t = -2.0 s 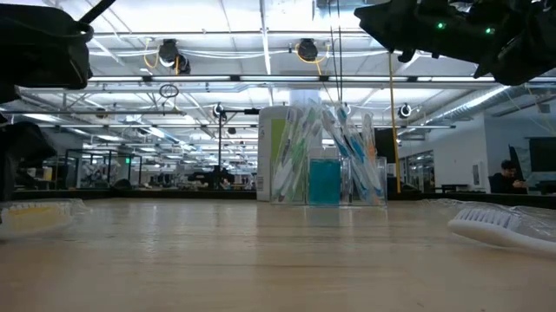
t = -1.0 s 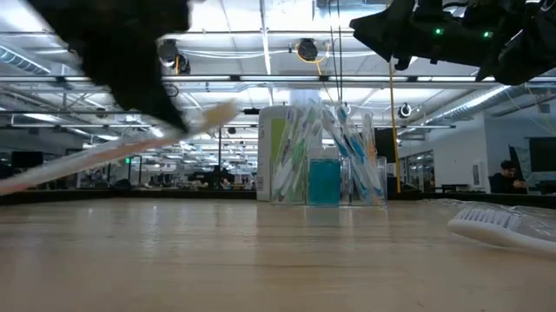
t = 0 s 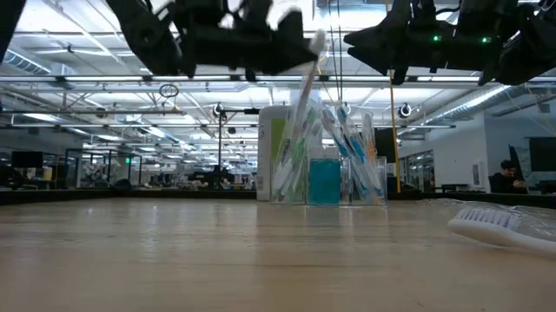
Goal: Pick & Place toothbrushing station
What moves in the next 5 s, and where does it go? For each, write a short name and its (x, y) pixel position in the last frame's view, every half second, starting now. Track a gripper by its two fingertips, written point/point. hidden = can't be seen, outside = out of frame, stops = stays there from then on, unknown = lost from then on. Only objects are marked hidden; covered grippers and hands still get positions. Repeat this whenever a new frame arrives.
wrapped orange toothbrush with yellow bristles: (303, 102) (303, 134) (302, 149) stops
robot's left gripper: (316, 53)/(316, 52) (319, 109)/(319, 109) (317, 116)/(318, 116) (307, 127)/(309, 127) (301, 129)/(304, 129) (296, 122)/(310, 120) (271, 91)/(283, 89) (225, 58)/(231, 51) (217, 79)/(224, 73) (222, 84)/(227, 76) (222, 84)/(227, 76)
robot's right gripper: (346, 41)/(349, 52) (343, 53)/(347, 64) (343, 55)/(347, 65) (344, 49)/(348, 59) (345, 46)/(348, 57) (344, 49)/(348, 59) (335, 28)/(334, 43) (343, 25)/(341, 49) (486, 105)/(473, 141) (545, 149)/(504, 199) outside/(511, 233)

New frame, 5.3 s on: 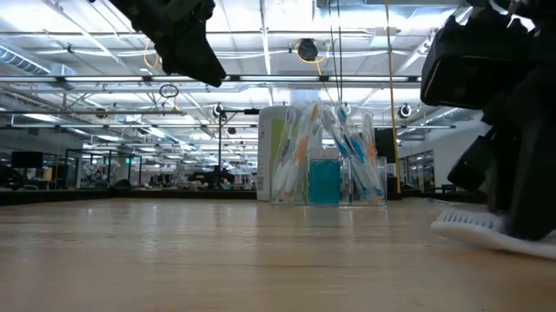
wrapped white and grey toothbrush: (504, 236) (426, 150) (368, 84) (353, 85) (370, 136) (366, 143) (360, 147) (353, 149) stops
robot's left gripper: (221, 85)/(226, 77) (192, 66)/(194, 55) (189, 63)/(191, 52) (189, 63)/(190, 53) (191, 62)/(194, 54) (193, 61)/(196, 52) (190, 63)/(192, 55) (157, 43)/(158, 37) (134, 50)/(131, 43) (124, 47)/(117, 38) (138, 50)/(131, 42)
robot's right gripper: (529, 219)/(511, 230) (428, 152)/(427, 152) (331, 10)/(331, 10) (351, 63)/(351, 63) (372, 107)/(372, 107) (369, 123)/(369, 123) (365, 114)/(367, 116) (380, 68)/(378, 72) (419, 61)/(412, 67) (429, 60)/(423, 65) (442, 57)/(434, 62)

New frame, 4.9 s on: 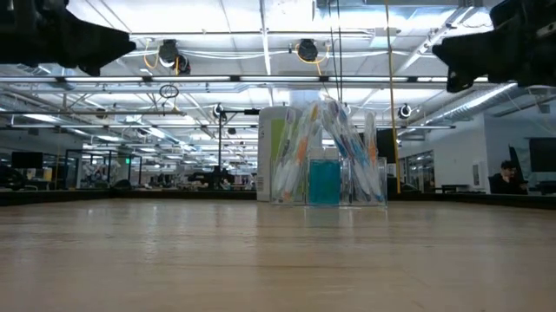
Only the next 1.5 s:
robot's left gripper: (137, 45)/(129, 36) (140, 62)/(131, 53) (140, 75)/(132, 67) (140, 75)/(132, 67)
robot's right gripper: (441, 54)/(434, 60) (442, 68)/(434, 72) (444, 90)/(437, 94) (450, 113)/(442, 117)

